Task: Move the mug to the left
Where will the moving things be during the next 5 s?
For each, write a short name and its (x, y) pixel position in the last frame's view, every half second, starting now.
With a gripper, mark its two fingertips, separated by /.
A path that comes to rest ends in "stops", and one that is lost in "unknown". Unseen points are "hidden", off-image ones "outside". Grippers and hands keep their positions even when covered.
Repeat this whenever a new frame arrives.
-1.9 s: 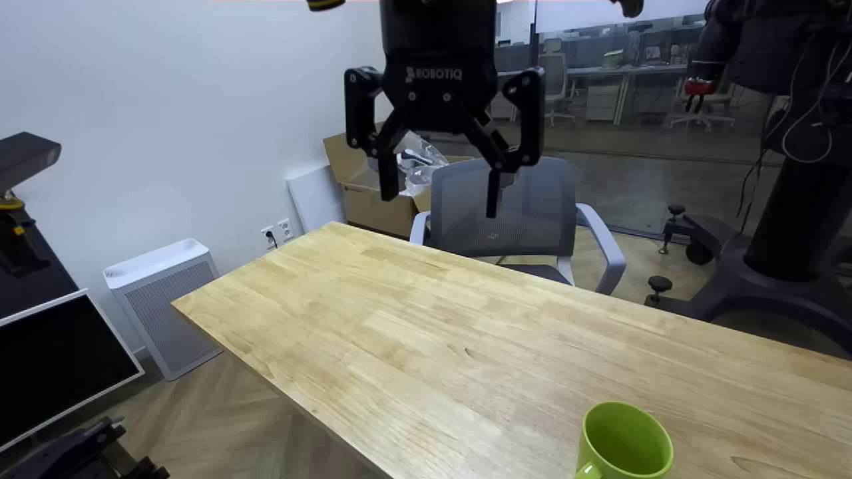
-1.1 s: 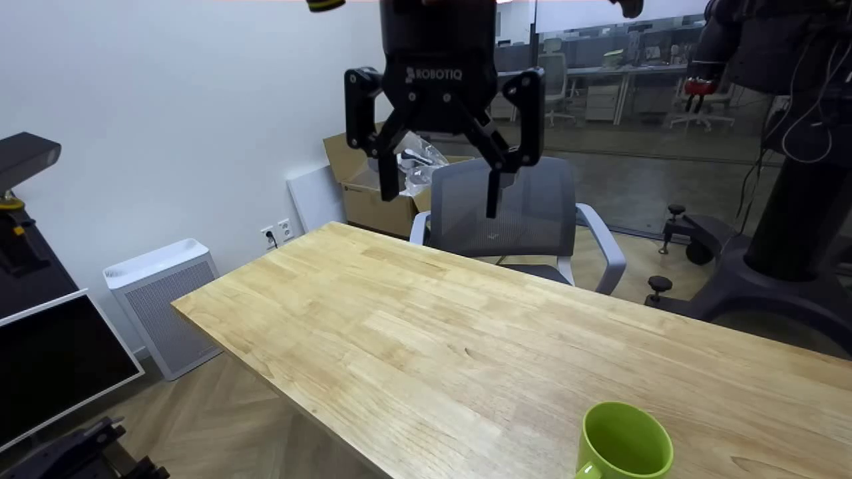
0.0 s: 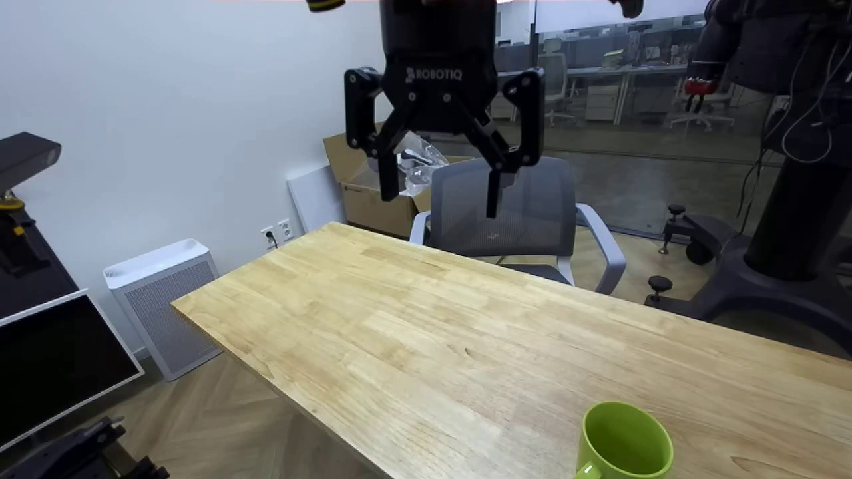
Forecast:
gripper: (492, 212)/(397, 198) (518, 211)/(423, 202) (558, 245)/(460, 232) (590, 286)/(491, 262) (635, 328)/(532, 293) (641, 341)/(539, 305) (641, 341)/(539, 305) (636, 339)/(537, 306) (626, 378)/(533, 342) (635, 425)/(542, 381) (644, 440)/(554, 396)

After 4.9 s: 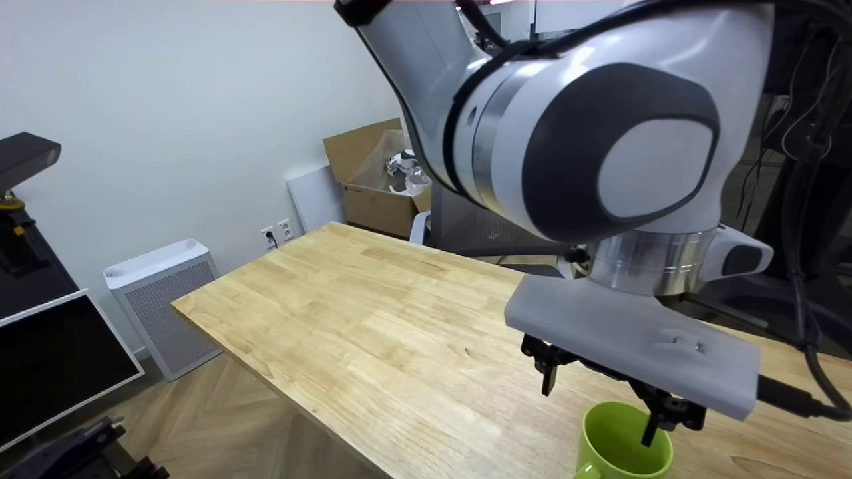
green mug: (618, 466) (618, 466) (618, 466) (618, 466) (620, 456) (626, 432) (632, 408) (613, 382) (571, 365) (527, 360) (487, 360)
gripper: (644, 436)/(553, 392) (636, 446)/(552, 403) (623, 446)/(545, 405) (610, 456)/(551, 424) (591, 454)/(572, 444) (587, 445)/(578, 441) (599, 396)/(591, 392) (585, 362)/(577, 359) (544, 347)/(537, 344) (503, 343)/(497, 341) (465, 345)/(458, 343)

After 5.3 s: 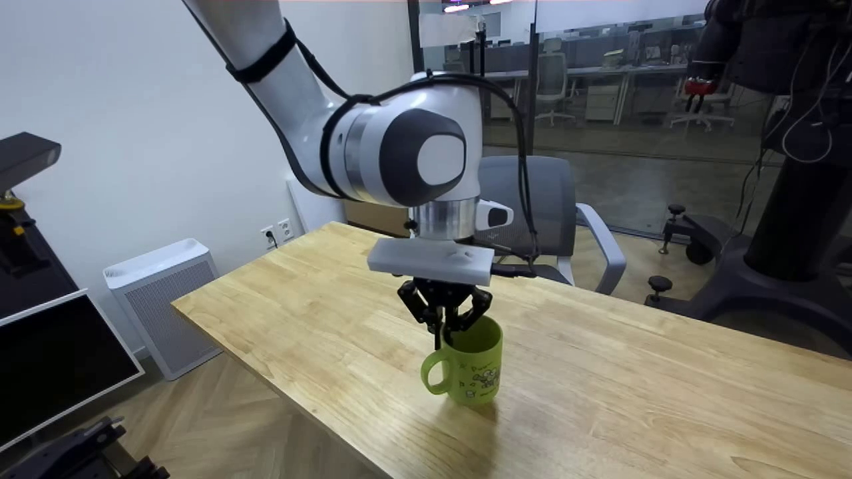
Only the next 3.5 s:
green mug: (467, 361) (457, 369) (457, 377) stops
gripper: (448, 348)/(442, 346) (438, 357)/(432, 356) (438, 364)/(432, 363) (452, 364)/(428, 360) (476, 359)/(425, 350) (492, 344)/(436, 335) (497, 316)/(440, 310) (498, 312)/(439, 306)

